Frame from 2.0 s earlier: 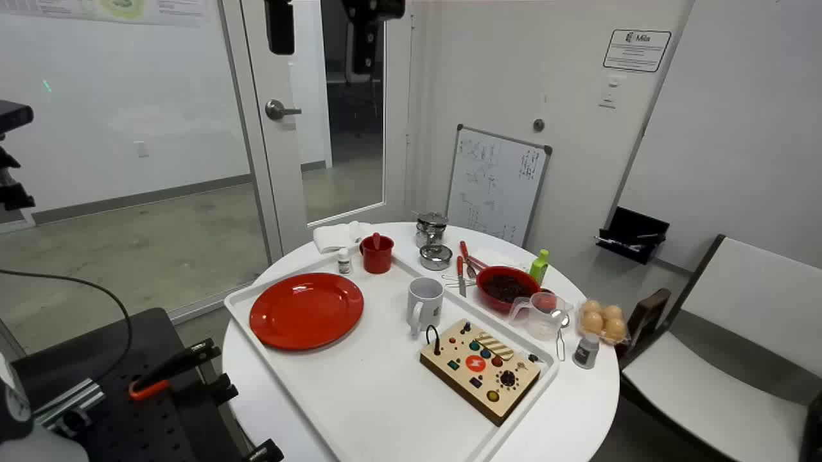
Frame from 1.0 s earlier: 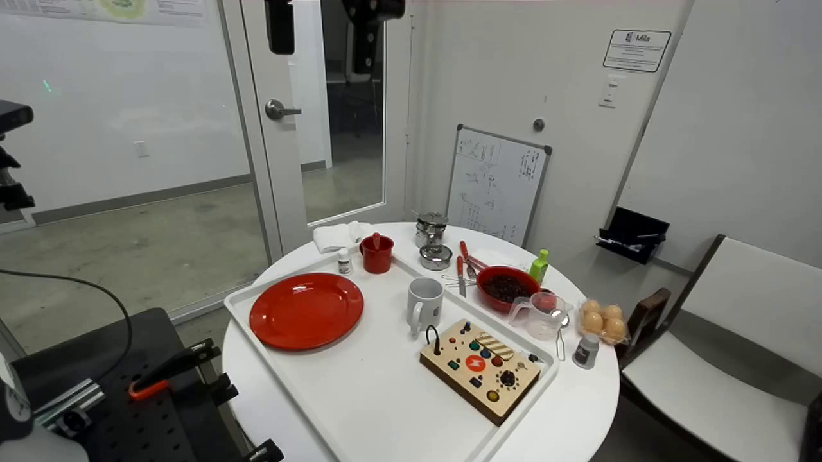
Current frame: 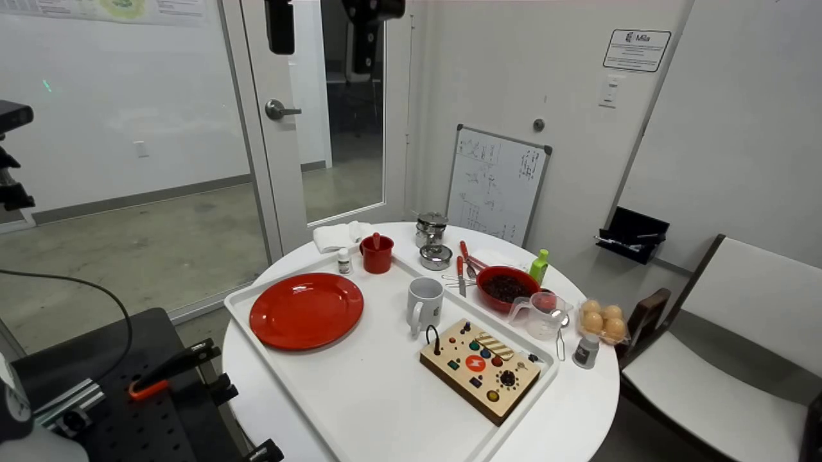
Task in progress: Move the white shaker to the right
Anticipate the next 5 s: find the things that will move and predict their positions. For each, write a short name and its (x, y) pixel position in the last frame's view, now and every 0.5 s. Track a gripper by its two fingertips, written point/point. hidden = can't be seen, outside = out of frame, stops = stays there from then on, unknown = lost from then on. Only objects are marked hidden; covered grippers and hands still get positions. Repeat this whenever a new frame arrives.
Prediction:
gripper: (355, 81)/(286, 56) (353, 78)/(284, 57) (369, 78)/(306, 70) (364, 137)/(313, 137) (363, 146)/(313, 145) (371, 167)/(323, 166) (388, 184)/(347, 186) (376, 199)/(337, 197) (379, 199)/(340, 196) (370, 218)/(335, 216) (363, 229)/(329, 227)

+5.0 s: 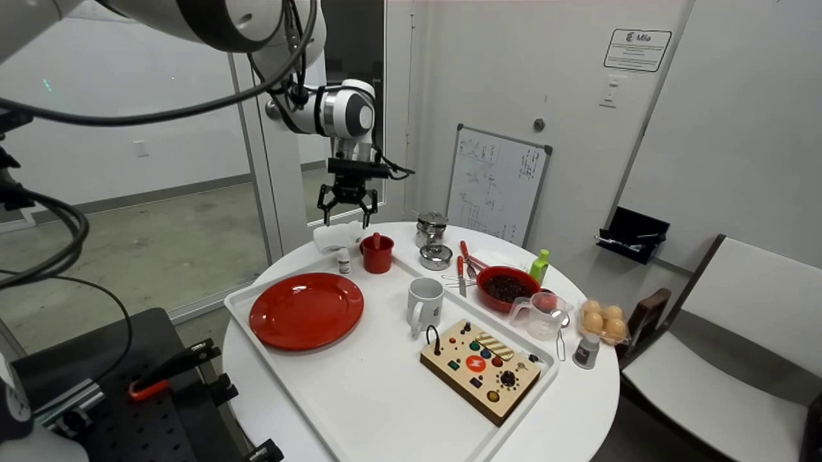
white shaker: (344, 261) (344, 261) (344, 261) (344, 261) (344, 261) (344, 261) (344, 261) (344, 261) (345, 258) (346, 249) (347, 241)
gripper: (363, 229)/(329, 227) (357, 233)/(324, 230) (339, 240)/(307, 236) (347, 236)/(315, 233) (347, 245)/(315, 241) (350, 253)/(318, 249) (354, 254)/(323, 250) (353, 256)/(332, 253) (350, 256)/(339, 255) (343, 240)/(332, 239) (342, 222)/(329, 221)

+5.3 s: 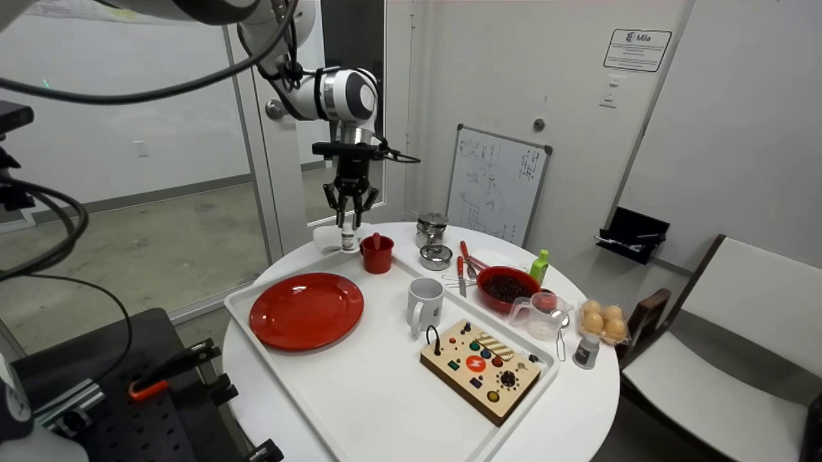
white shaker: (348, 236) (356, 245) (365, 254) (382, 263) (396, 271) (398, 276) (397, 282) stops
gripper: (354, 230)/(342, 228) (367, 247)/(355, 245) (369, 248)/(358, 246) (386, 261)/(378, 257) (397, 266)/(392, 260) (398, 273)/(394, 267) (395, 281)/(393, 275) (396, 284)/(394, 275) (395, 293)/(392, 274) (401, 290)/(399, 269) (409, 272)/(408, 250)

